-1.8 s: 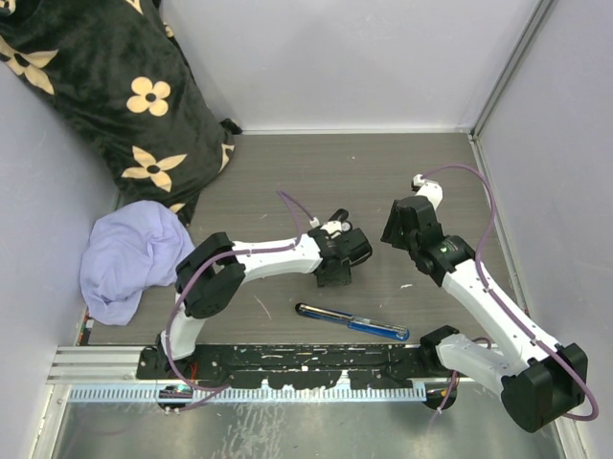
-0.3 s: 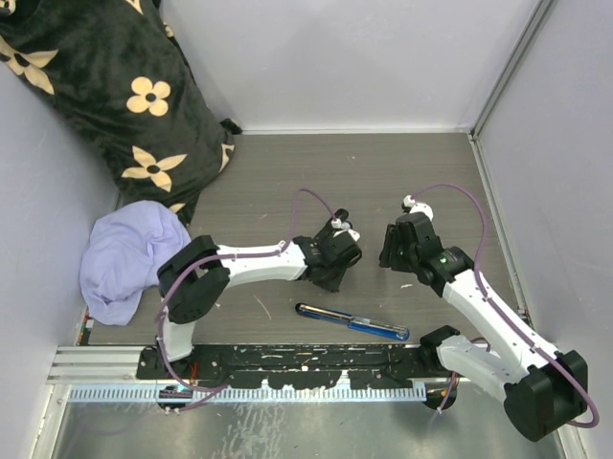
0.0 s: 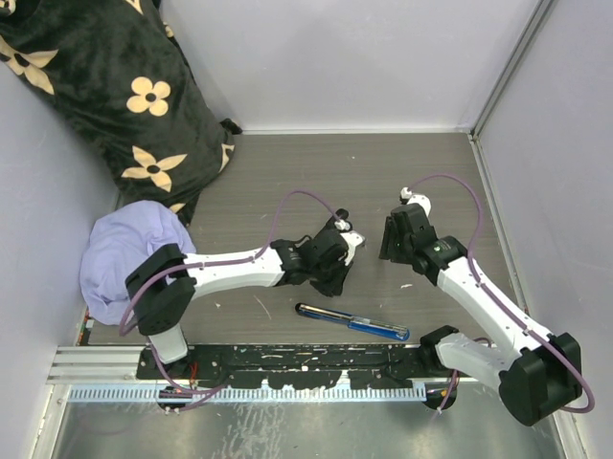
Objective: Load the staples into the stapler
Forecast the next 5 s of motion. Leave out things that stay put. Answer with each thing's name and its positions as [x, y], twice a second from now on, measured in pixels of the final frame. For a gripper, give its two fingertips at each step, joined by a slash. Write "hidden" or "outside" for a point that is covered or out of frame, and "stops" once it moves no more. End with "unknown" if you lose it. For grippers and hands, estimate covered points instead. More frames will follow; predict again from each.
robot's left gripper: [337, 289]/[340, 291] [356, 298]/[357, 300] [378, 320]/[379, 324] [380, 319]/[380, 322] [376, 322]/[376, 326] [376, 322]/[375, 326] [376, 323]/[375, 327] [376, 323]/[375, 327] [376, 322]/[375, 328] stops
robot's right gripper: [384, 249]/[399, 251] [402, 236]/[416, 241] [406, 230]/[419, 236] stops

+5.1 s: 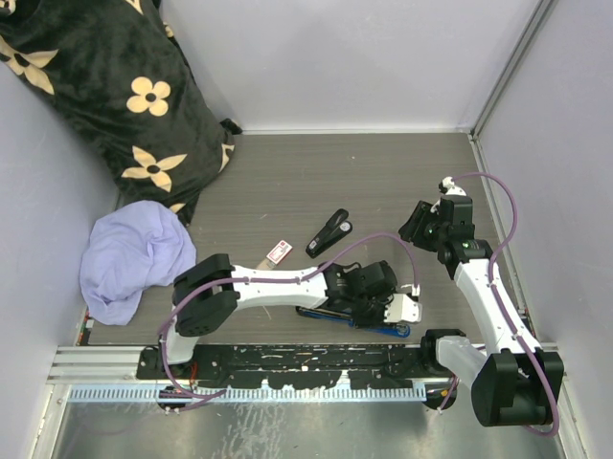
robot's left gripper: [377, 316]/[376, 328] [375, 311]/[374, 329] [377, 305]/[376, 325] [377, 305]/[377, 324] [377, 305]/[377, 324] [378, 303]/[378, 323] [379, 303]/[378, 323] [378, 303]/[378, 323] [378, 303]/[378, 323] [377, 302]/[379, 321] [384, 300]/[387, 319]

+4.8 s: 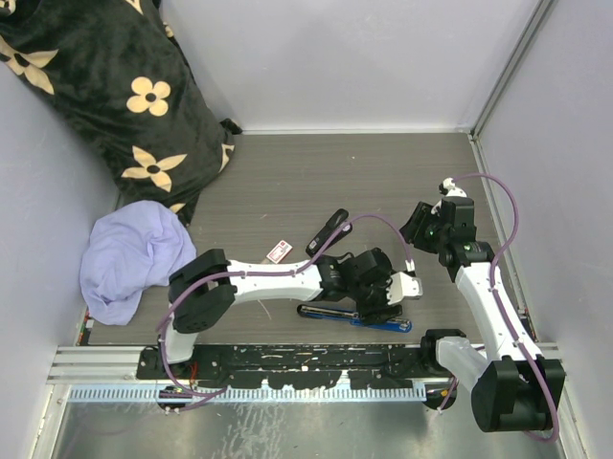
robot's left gripper: [384, 304]/[386, 323] [382, 296]/[385, 314] [380, 299]/[383, 317] [380, 299]/[383, 317] [381, 298]/[385, 318] [359, 306]/[363, 325] [308, 271]/[320, 285] [303, 278]/[314, 291] [340, 296]/[345, 311] [352, 310]/[354, 328] [352, 312]/[353, 323]
robot's right gripper: [401, 231]/[415, 236] [400, 231]/[415, 236] [400, 231]/[415, 236] [400, 231]/[415, 236] [400, 228]/[415, 233] [394, 230]/[409, 234] [368, 259]/[381, 261] [365, 276]/[379, 279] [368, 268]/[387, 272] [373, 259]/[394, 263] [374, 257]/[395, 262]

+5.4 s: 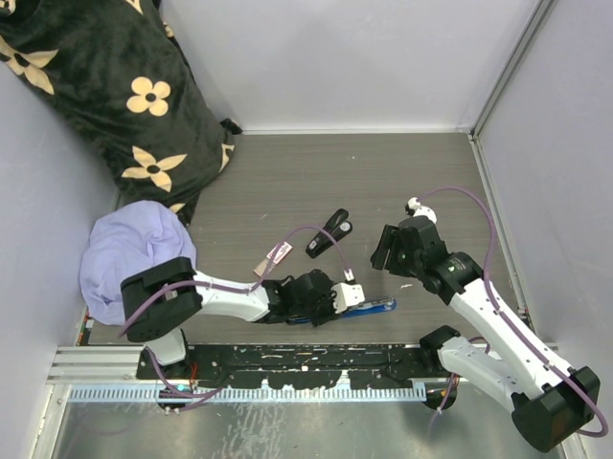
blue stapler: [341, 311] [319, 302] [314, 300] stops
robot's left gripper: [337, 306]/[339, 314] [310, 298]/[314, 305] [305, 296]/[313, 309] [292, 295]/[303, 311] [285, 285]/[298, 302] stops
robot's right gripper: [373, 258]/[394, 263] [356, 273]/[370, 272] [339, 285]/[353, 281] [333, 284]/[347, 279] [331, 285]/[343, 280] [334, 288]/[345, 284] [336, 288]/[343, 285] [333, 283]/[340, 281] [333, 283]/[343, 280] [333, 283]/[345, 280] [337, 286]/[347, 283]

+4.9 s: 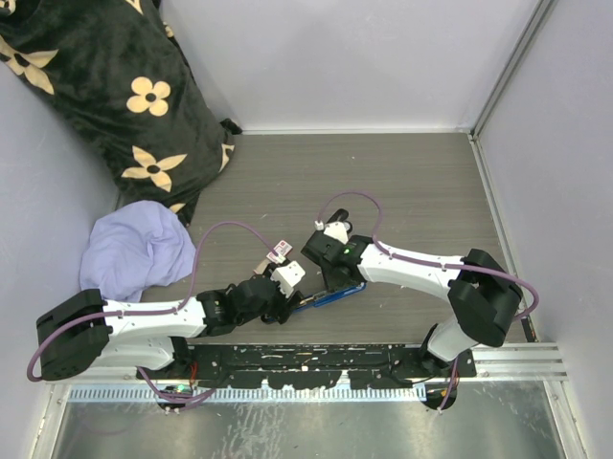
robot's left gripper: [284, 285]/[299, 302] [284, 284]/[299, 302] [282, 279]/[298, 298] [284, 268]/[298, 280] [279, 268]/[292, 279] [273, 270]/[288, 280] [273, 270]/[288, 280] [273, 270]/[288, 280] [272, 269]/[288, 279] stops
robot's right gripper: [335, 286]/[347, 282] [339, 285]/[346, 283] [338, 277]/[345, 276] [320, 254]/[325, 253] [370, 241]/[380, 242] [388, 244]/[394, 245] [385, 242]/[391, 243] [385, 242]/[389, 243] [387, 240]/[388, 240] [385, 241]/[385, 241] [379, 234]/[381, 234]

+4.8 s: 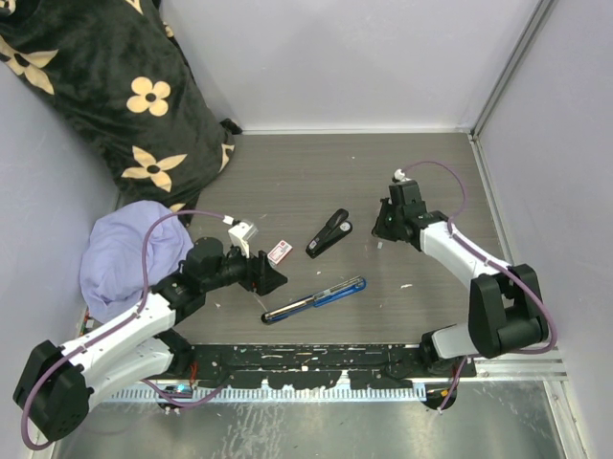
small silver staple strip: [380, 245] [380, 245] hidden hidden hidden hidden hidden hidden [360, 245] hidden hidden
robot's left gripper: [270, 267]/[286, 277] [271, 265]/[287, 276] [271, 266]/[287, 277] [271, 267]/[287, 278] [271, 267]/[287, 278] [271, 268]/[288, 279] [272, 269]/[288, 279] [278, 264]/[293, 277] [308, 278]/[318, 302] [316, 272]/[324, 298] [320, 275]/[324, 288]
robot's right gripper: [375, 232]/[375, 232] [382, 244]/[386, 245] [381, 246]/[385, 247] [383, 245]/[386, 246] [385, 243]/[388, 243] [384, 239]/[387, 240] [386, 237]/[387, 237] [376, 237]/[376, 237] [334, 262]/[334, 262] [317, 278]/[317, 278] [320, 282]/[320, 282]

